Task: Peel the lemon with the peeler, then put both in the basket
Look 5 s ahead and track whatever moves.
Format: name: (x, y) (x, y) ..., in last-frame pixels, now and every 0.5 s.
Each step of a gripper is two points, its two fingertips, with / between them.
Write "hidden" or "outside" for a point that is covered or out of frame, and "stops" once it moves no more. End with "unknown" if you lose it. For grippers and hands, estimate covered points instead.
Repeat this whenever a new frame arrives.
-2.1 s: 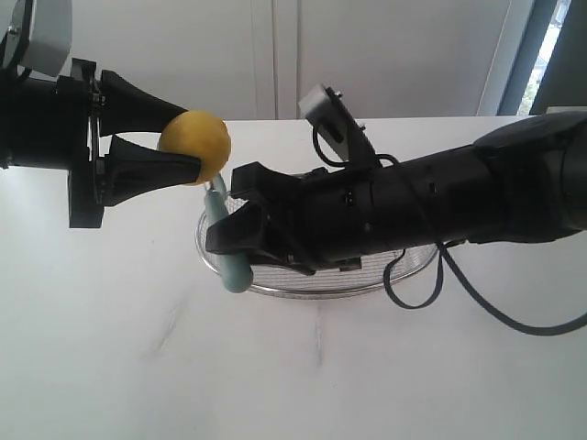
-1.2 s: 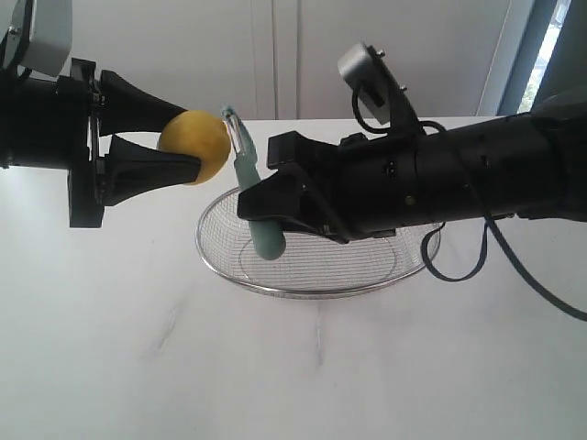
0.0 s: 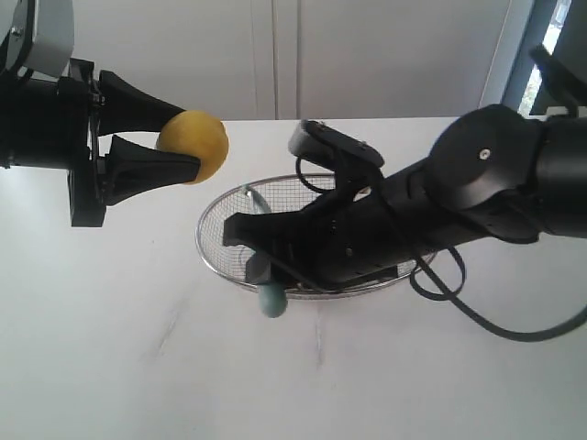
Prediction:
teal peeler: (264, 251) (235, 220) (238, 204) (253, 194) (287, 199) (321, 205) (286, 245) (213, 237) (214, 225) (228, 220) (241, 206)
robot's right gripper: (259, 275)/(283, 281) (218, 247)/(244, 253) (220, 233)/(246, 239) (230, 219)/(256, 225) (276, 168)/(304, 173) (375, 195)/(404, 197) (270, 268)/(295, 273) (198, 262)/(222, 268) (197, 251)/(222, 257) (208, 246)/(232, 252) (223, 232)/(248, 237)

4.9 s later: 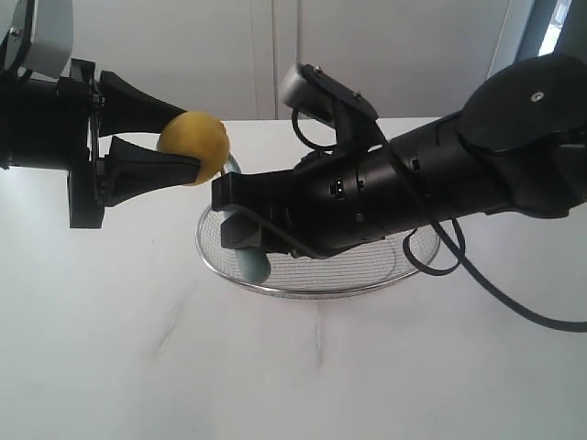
teal peeler: (239, 210) (248, 192) (260, 170) (287, 85) (387, 92) (398, 121) (361, 170) (345, 213) (334, 233) (326, 249) (326, 249)
robot's right gripper: (222, 238)/(248, 242) (233, 219)/(258, 225) (245, 198)/(270, 204) (270, 118)/(298, 126) (424, 107)/(455, 96) (390, 177)/(413, 162) (360, 200)/(378, 188) (354, 243)/(371, 232) (352, 257)/(369, 246) (344, 249)/(377, 232) (507, 136)/(508, 136)

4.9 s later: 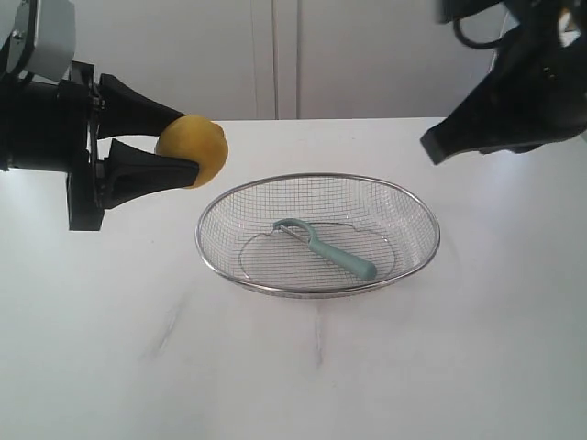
yellow lemon: (192, 152) (217, 142) (247, 174) (270, 237) (270, 249) (278, 252) stops
robot's left gripper: (185, 128)/(199, 174) (182, 160)/(203, 195) (252, 130)/(284, 161) (259, 229)/(287, 260) (261, 222)/(293, 255) (256, 164)/(260, 168) (127, 165)/(130, 168) (101, 145)/(104, 148) (101, 145)/(104, 148) (109, 130)/(112, 133) (51, 224)/(54, 224)
robot's right gripper: (476, 146)/(476, 146) (521, 168)/(521, 168) (518, 188)/(518, 187) (517, 188)/(517, 188) (517, 188)/(517, 188) (517, 188)/(517, 188) (511, 179)/(511, 179) (494, 154)/(494, 154) stops

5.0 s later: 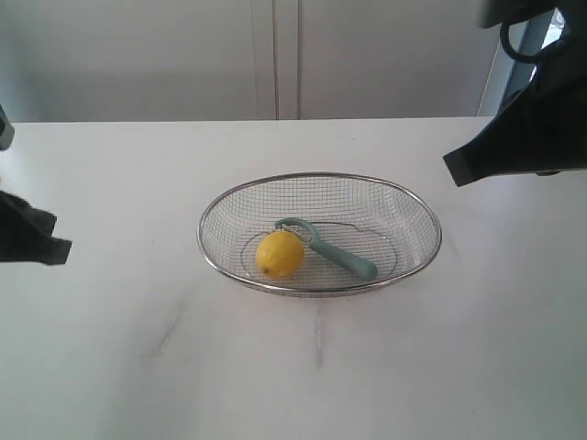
robot's left gripper: (51, 224)/(54, 224) outside outside outside outside outside stops
robot's right gripper: (494, 153)/(494, 153) (493, 153)/(494, 153) (493, 153)/(493, 153) (493, 153)/(493, 153) (493, 153)/(493, 153) (493, 153)/(493, 153) (493, 153)/(493, 153) (495, 150)/(495, 150) outside outside outside

